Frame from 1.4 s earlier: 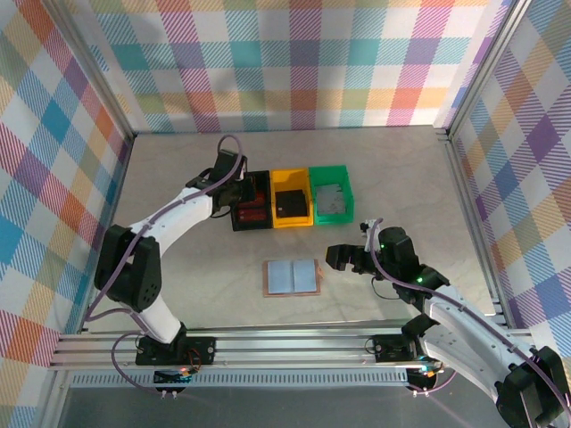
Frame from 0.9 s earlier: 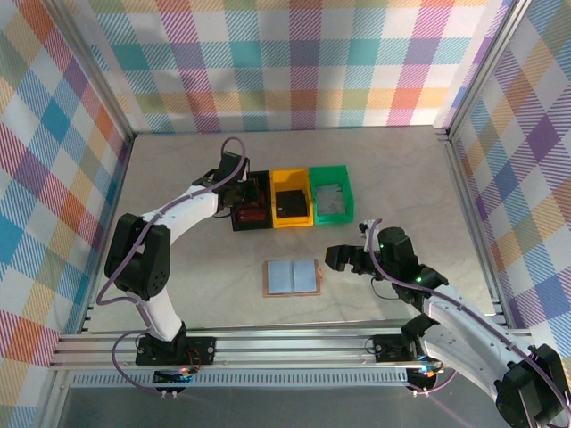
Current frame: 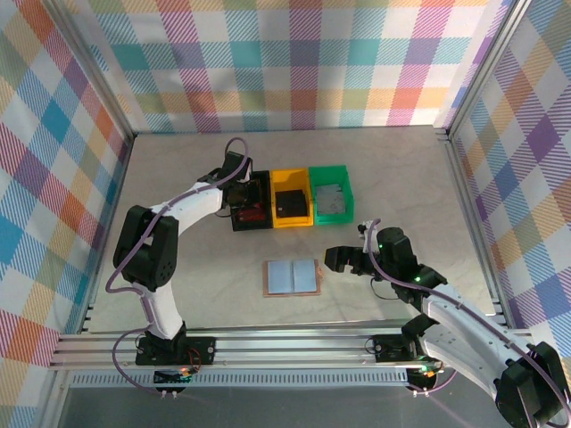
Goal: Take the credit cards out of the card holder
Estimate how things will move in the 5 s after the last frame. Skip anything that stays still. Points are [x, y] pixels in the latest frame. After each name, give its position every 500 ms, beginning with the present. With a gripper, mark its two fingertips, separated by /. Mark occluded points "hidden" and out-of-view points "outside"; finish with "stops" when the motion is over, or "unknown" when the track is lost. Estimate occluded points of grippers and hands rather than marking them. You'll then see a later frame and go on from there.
robot's left gripper: [255, 196]/[256, 196] [250, 200]/[256, 199] [240, 194]/[250, 192] [218, 185]/[236, 181] [199, 202]/[226, 198] [199, 201]/[226, 196] [199, 201]/[226, 196] [199, 200]/[226, 196] [194, 200]/[227, 195] [170, 207]/[205, 197] [164, 225]/[198, 216]
robot's right gripper: [325, 254]/[346, 254] [324, 254]/[346, 255] [323, 257]/[346, 259] [297, 259]/[325, 258] [271, 273]/[297, 268] [273, 280]/[296, 277] [277, 278]/[292, 276] [271, 273]/[294, 269] [297, 253]/[329, 251] [369, 211]/[403, 218] [396, 206]/[427, 214]

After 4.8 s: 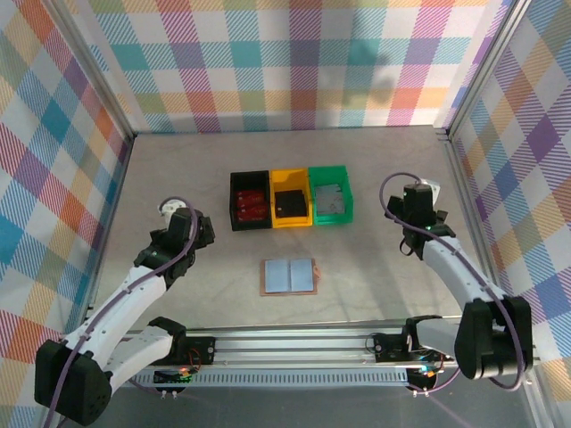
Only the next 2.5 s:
robot's left gripper: [167, 231]/[201, 222] [159, 219]/[192, 210] [159, 224]/[189, 213] [179, 216]/[208, 211] stops
robot's right gripper: [398, 204]/[430, 213] [391, 207]/[421, 213] [377, 206]/[406, 207] stops

